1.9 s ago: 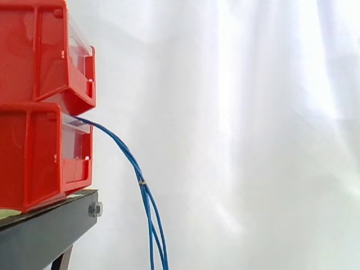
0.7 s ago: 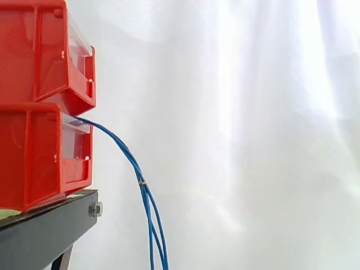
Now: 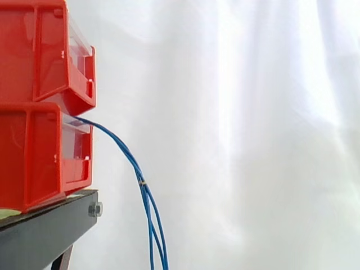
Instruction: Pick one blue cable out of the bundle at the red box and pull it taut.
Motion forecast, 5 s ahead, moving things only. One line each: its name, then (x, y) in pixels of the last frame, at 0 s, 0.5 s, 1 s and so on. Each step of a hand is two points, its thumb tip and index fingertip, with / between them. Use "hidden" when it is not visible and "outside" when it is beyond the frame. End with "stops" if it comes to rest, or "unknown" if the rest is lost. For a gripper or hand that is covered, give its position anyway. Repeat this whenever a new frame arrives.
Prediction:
five-fingered robot hand: outside outside (359, 104)/(318, 159) (300, 129)/(235, 181) (253, 154)/(171, 206) (225, 180)/(137, 234) (200, 199)/(110, 252) (190, 185)/(112, 229) (188, 183)/(116, 223) (182, 190)/(127, 216) (179, 186)/(132, 208)

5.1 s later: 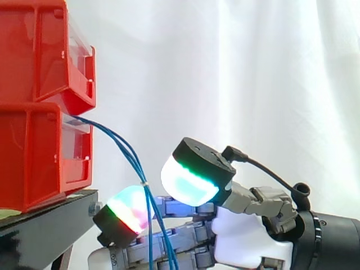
blue cable: (142, 174) (143, 172) (148, 169) (165, 160) (175, 155) (185, 151) (196, 141) (206, 130) (216, 120) (215, 122) (213, 125)
blue cable: (143, 173) (145, 172) (149, 168) (166, 159) (174, 152) (183, 146) (193, 137) (203, 128) (214, 118) (213, 120) (210, 123)
blue cable: (140, 175) (142, 173) (146, 169) (162, 159) (171, 154) (180, 148) (191, 139) (203, 129) (214, 119) (213, 122) (209, 124)
five-fingered robot hand: (179, 184)/(132, 206) (172, 195)/(133, 201) (183, 167)/(138, 196) (192, 170)/(159, 188) (200, 165)/(168, 181) (207, 160)/(178, 173) (220, 150)/(188, 161) (235, 139)/(198, 149) (249, 128)/(208, 136) (235, 115)/(205, 138) (231, 120)/(203, 140)

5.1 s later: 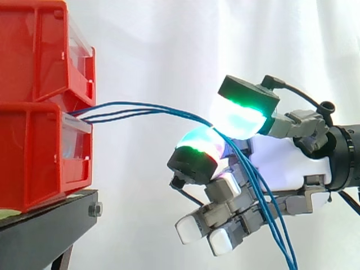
blue cable: (212, 126) (217, 130) (219, 132) (221, 136) (221, 133) (221, 133) (220, 137) (219, 139) (221, 143) (206, 142) (202, 151)
blue cable: (210, 124) (211, 125) (211, 125) (210, 128) (210, 130) (210, 130) (210, 131) (210, 133) (208, 136) (200, 147) (154, 174)
blue cable: (209, 124) (210, 126) (210, 125) (209, 129) (209, 131) (209, 132) (209, 133) (209, 134) (206, 137) (194, 147) (130, 179)
five-fingered robot hand: (231, 122)/(202, 140) (232, 123)/(204, 141) (235, 125)/(204, 141) (237, 128)/(205, 146) (236, 122)/(204, 147) (233, 121)/(204, 148) (231, 125)/(204, 148) (228, 127)/(203, 149) (221, 128)/(204, 153) (222, 137)/(205, 159) (233, 159)/(209, 175)

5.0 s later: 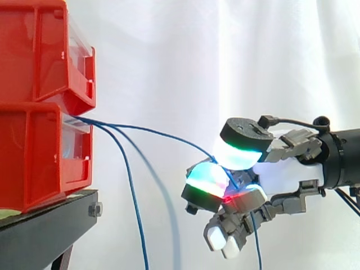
blue cable: (202, 151) (209, 137) (210, 140) (212, 141) (210, 141) (213, 146) (218, 151) (218, 152) (221, 156) (219, 155) (223, 157)
blue cable: (130, 179) (128, 179) (126, 180) (125, 180) (124, 180) (124, 180) stops
five-fingered robot hand: (233, 159)/(209, 175) (230, 133)/(212, 156) (224, 135)/(213, 156) (224, 132)/(213, 157) (221, 129)/(213, 158) (219, 137)/(212, 160) (224, 142)/(212, 162) (225, 143)/(212, 163) (228, 147)/(214, 166) (229, 146)/(215, 167) (231, 149)/(215, 167)

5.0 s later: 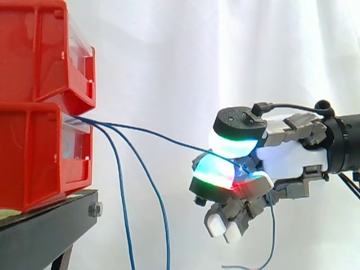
blue cable: (223, 157) (217, 152) (213, 147) (213, 148) (213, 148) (213, 149) (214, 153) (216, 156) (216, 156) (211, 154) (208, 153)
five-fingered robot hand: (231, 149)/(215, 167) (232, 146)/(216, 167) (232, 143)/(217, 167) (231, 141)/(218, 168) (230, 140)/(219, 169) (225, 141)/(219, 169) (227, 146)/(220, 169) (228, 148)/(220, 170) (228, 149)/(220, 170) (225, 147)/(219, 173) (223, 146)/(218, 174)

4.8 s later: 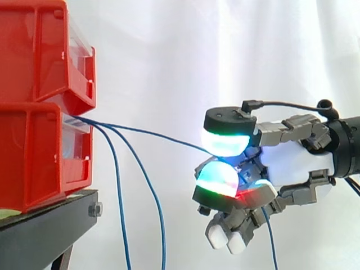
blue cable: (208, 152) (209, 154) (210, 155) (211, 155) (212, 154) (213, 158) (216, 155) (228, 130) (235, 115) (232, 113) (242, 111)
five-fingered robot hand: (224, 146)/(219, 174) (223, 146)/(217, 175) (222, 146)/(216, 176) (221, 145)/(213, 176) (221, 144)/(211, 177) (224, 149)/(209, 177) (227, 146)/(208, 166) (232, 120)/(210, 137) (236, 105)/(212, 121) (241, 110)/(215, 119) (247, 92)/(220, 119)

